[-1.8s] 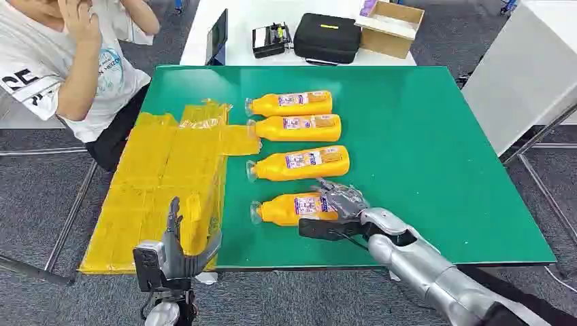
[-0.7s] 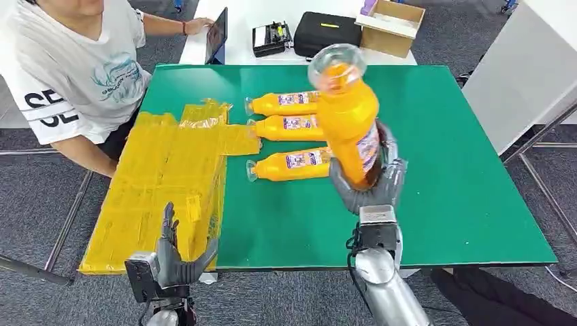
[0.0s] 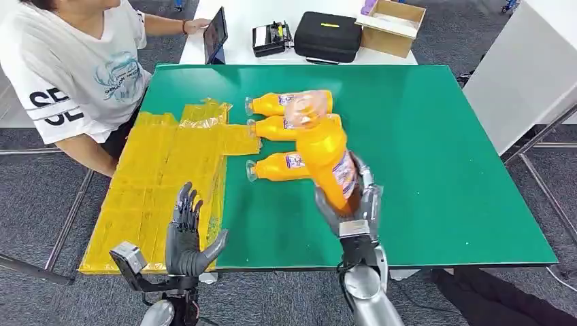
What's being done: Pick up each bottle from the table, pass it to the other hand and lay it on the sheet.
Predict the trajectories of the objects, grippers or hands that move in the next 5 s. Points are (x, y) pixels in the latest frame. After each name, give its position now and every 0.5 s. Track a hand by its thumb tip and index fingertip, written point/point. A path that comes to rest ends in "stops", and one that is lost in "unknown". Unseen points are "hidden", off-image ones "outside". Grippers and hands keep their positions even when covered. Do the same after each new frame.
orange detergent bottle: (326, 158) (284, 185) (242, 213) (224, 227) (220, 231) (213, 237) (208, 239) (190, 230) (152, 202) (127, 182) (132, 187)
orange detergent bottle: (301, 164) (301, 164) (301, 164) (301, 164) (301, 164) (301, 164) (303, 164) (312, 187) (320, 212) stops
orange detergent bottle: (297, 128) (297, 128) (297, 128) (297, 128) (297, 128) (297, 128) (297, 128) (297, 128) (297, 128) (296, 128) (297, 140)
left robot hand: (225, 231)/(189, 183) (231, 236)/(194, 190) (237, 241)/(198, 197) (241, 244)/(206, 196) (241, 244)/(214, 192) (236, 242)/(220, 205) (232, 242)/(217, 207) (217, 231)/(195, 197) (179, 200)/(141, 174) (151, 184)/(118, 154) (154, 201)/(150, 161)
right robot hand: (318, 187)/(352, 153) (286, 215)/(309, 178) (253, 244)/(267, 203) (240, 257)/(246, 214) (238, 260)/(239, 218) (231, 264)/(228, 222) (226, 268)/(220, 218) (231, 248)/(247, 190) (275, 217)/(304, 151) (311, 212)/(331, 137) (306, 214)/(325, 133)
human hand on the right: (206, 25)/(212, 21) (205, 25)/(211, 20) (204, 24)/(210, 20) (204, 24)/(210, 20) (201, 23)/(207, 17) (186, 14)/(194, 4) (218, 109)/(245, 96) (252, 204)/(285, 193) (259, 202)/(294, 190) (250, 157)/(293, 152) (241, 142)/(282, 149)

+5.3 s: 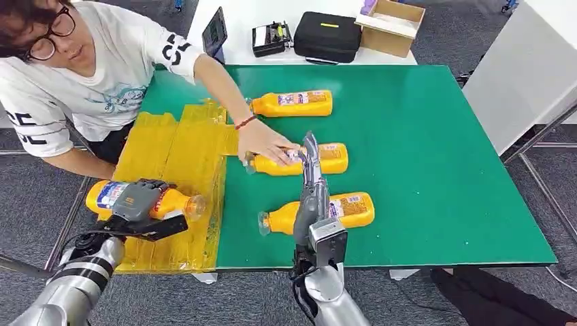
orange detergent bottle: (142, 201) (145, 201) (147, 202) (148, 202) (148, 202) (150, 187) (162, 124) (168, 111) stops
orange detergent bottle: (319, 213) (319, 213) (319, 213) (319, 213) (319, 213) (319, 213) (319, 213) (319, 213) (319, 213) (325, 213) (331, 214)
orange detergent bottle: (291, 104) (292, 109) (292, 115) (302, 129) stops
left robot hand: (170, 216)/(171, 185) (174, 222)/(175, 181) (179, 228)/(179, 177) (177, 220)/(179, 176) (147, 203)/(117, 173) (117, 188)/(44, 168) (145, 191)/(79, 163) (163, 189)/(104, 159) (175, 191)/(120, 159) (179, 191)/(127, 159) (184, 192)/(133, 159)
right robot hand: (299, 212)/(310, 133) (290, 216)/(297, 137) (280, 220)/(285, 140) (276, 220)/(276, 144) (285, 215)/(287, 152) (307, 210)/(309, 162) (334, 219)/(329, 170) (327, 231)/(315, 179) (319, 231)/(305, 182) (326, 231)/(311, 188) (334, 231)/(318, 193)
human hand on the left: outside outside outside outside outside (117, 100)/(125, 103) (125, 131)/(139, 116) (127, 112)/(148, 102) (129, 119)/(134, 128) outside outside
human hand on the right: (245, 165)/(290, 165) (263, 147)/(300, 139) (281, 129)/(309, 114) (287, 126)/(314, 113) (222, 87)/(243, 87) (144, 46)/(156, 54) (173, 50)/(182, 43) (201, 28)/(209, 20) stops

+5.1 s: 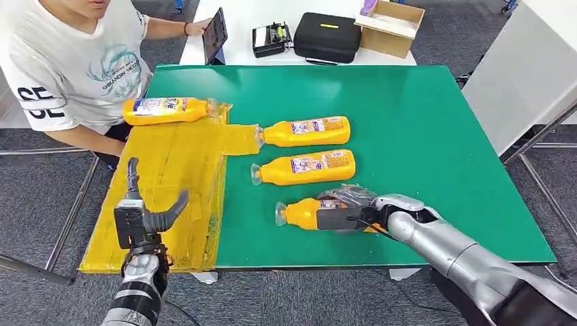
orange detergent bottle: (333, 214) (323, 200) (313, 185) (297, 183) (270, 201) (245, 216) (227, 225) (219, 224) (209, 229) (207, 228) (204, 208)
orange detergent bottle: (306, 167) (306, 167) (306, 167) (306, 167) (306, 167) (306, 167) (306, 167) (306, 167) (315, 191) (321, 214) (321, 210)
left robot hand: (185, 192)/(134, 159) (198, 200)/(157, 161) (211, 208)/(179, 164) (223, 218)/(196, 171) (232, 228)/(206, 183) (238, 239)/(216, 193) (234, 248)/(225, 189) (229, 246)/(219, 188) (226, 240)/(219, 200) (227, 233)/(218, 198) (211, 210)/(197, 178)
right robot hand: (335, 231)/(319, 195) (321, 219)/(323, 184) (306, 208)/(327, 173) (289, 209)/(318, 172) (268, 228)/(288, 187) (249, 245)/(260, 199) (239, 255)/(240, 206) (233, 256)/(230, 205) (225, 257)/(215, 206) (225, 261)/(215, 202) (237, 239)/(256, 175)
human hand on the right: (204, 26)/(211, 20) (204, 26)/(211, 19) (204, 25)/(211, 19) (204, 25)/(211, 19) (204, 25)/(211, 19) (203, 25)/(211, 18) (202, 25)/(211, 16) (171, 71)/(184, 70) (257, 202)/(288, 200) (252, 214)/(289, 215) (138, 38)/(151, 39)

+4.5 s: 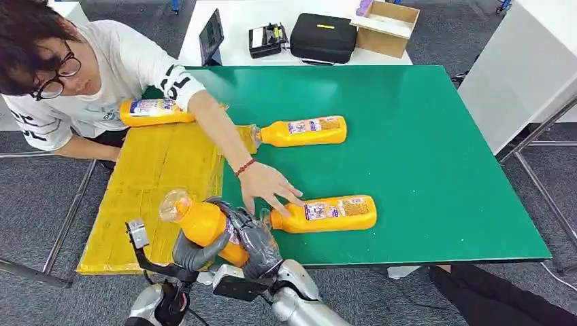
orange detergent bottle: (207, 228) (204, 208) (191, 199) (171, 189) (148, 166) (136, 157) (141, 177) (147, 196) (151, 205) stops
left robot hand: (227, 233)/(218, 198) (211, 210)/(197, 178) (199, 195)/(182, 167) (181, 183)/(160, 158) (172, 170)/(159, 135) (170, 170)/(166, 129) (177, 191)/(176, 154) (183, 212)/(186, 178) (196, 228)/(195, 177) (184, 204)/(178, 163) (159, 176)/(135, 150)
right robot hand: (225, 261)/(215, 202) (237, 239)/(256, 175) (256, 228)/(273, 165) (264, 215)/(278, 163) (275, 208)/(286, 152) (279, 205)/(295, 142) (267, 204)/(303, 137) (256, 204)/(311, 132) (250, 204)/(307, 137) (244, 206)/(298, 140) (245, 208)/(289, 145)
human hand on the right: (252, 214)/(289, 215) (138, 38)/(151, 39) outside outside outside (143, 39)/(152, 38) (157, 49)/(167, 48) (172, 59)/(183, 57) (176, 63)/(187, 60) (137, 69)/(133, 68) (101, 102)/(87, 105)

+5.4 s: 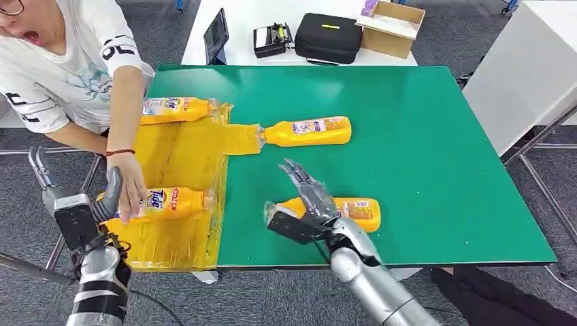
orange detergent bottle: (154, 204) (164, 152) (168, 136) (170, 127) stops
orange detergent bottle: (322, 214) (322, 214) (321, 214) (322, 214) (328, 214) (331, 214) (334, 213) (302, 177) (348, 138) (321, 162) (279, 197)
orange detergent bottle: (305, 131) (305, 131) (305, 131) (305, 131) (305, 131) (305, 131) (305, 131) (305, 131) (305, 131) (311, 149) (316, 176)
left robot hand: (115, 168)/(40, 148) (142, 186)/(72, 161) (164, 188)/(104, 157) (180, 189)/(127, 156) (185, 190)/(134, 158) (188, 191)/(138, 159) (194, 191)/(144, 159) (192, 195)/(142, 164) (194, 198)/(145, 166) (214, 217)/(184, 172) (235, 240)/(223, 182)
right robot hand: (269, 207)/(286, 160) (316, 209)/(325, 162) (318, 221)/(318, 170) (323, 230)/(316, 177) (332, 233)/(318, 184) (342, 233)/(324, 186) (347, 231)/(330, 194) (317, 198)/(316, 162) (337, 170)/(373, 137) (312, 194)/(346, 159) (277, 227)/(301, 188)
human hand on the right: (114, 208)/(125, 223) (118, 156)/(129, 165) (122, 134)/(131, 148) (117, 104)/(122, 120) (100, 60)/(95, 75) (138, 95)/(142, 101) (141, 95)/(144, 102) (139, 95)/(142, 102) (132, 48)/(138, 54) (194, 102)/(215, 105) (257, 174)/(292, 175)

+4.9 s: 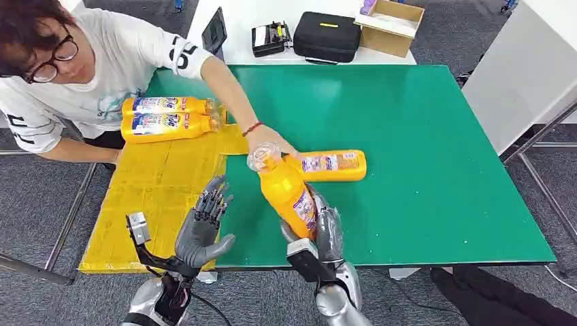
orange detergent bottle: (286, 194) (250, 213) (226, 225) (210, 230) (208, 224) (194, 206) (171, 180) (144, 165) (145, 166) (161, 188) (163, 198)
orange detergent bottle: (318, 167) (308, 212) stops
left robot hand: (233, 237)/(222, 177) (243, 253)/(225, 198) (243, 249)/(239, 189) (230, 242)/(222, 186) (229, 234)/(220, 191) (217, 211)/(202, 178) (197, 179)/(173, 151) (168, 166)/(146, 136) (166, 178)/(164, 142) (184, 202)/(189, 171) (185, 214)/(192, 184)
right robot hand: (283, 223)/(308, 185) (253, 243)/(273, 200) (245, 257)/(246, 210) (230, 264)/(227, 215) (225, 259)/(226, 209) (225, 237)/(243, 183) (228, 205)/(271, 143) (269, 192)/(306, 126) (303, 190)/(335, 115) (303, 190)/(331, 115) (298, 191)/(322, 120)
human hand on the left: outside outside outside outside outside outside (117, 141)/(121, 148) (109, 143)/(113, 150) outside (93, 117)/(101, 124) (93, 89)/(103, 95)
human hand on the right: (257, 166)/(293, 167) (258, 207)/(287, 209) (140, 108)/(149, 124) (93, 5)/(97, 11) (169, 16)/(177, 13) (199, 26)/(208, 17) (196, 34)/(207, 22) (196, 38)/(207, 25) (196, 40)/(206, 28) stops

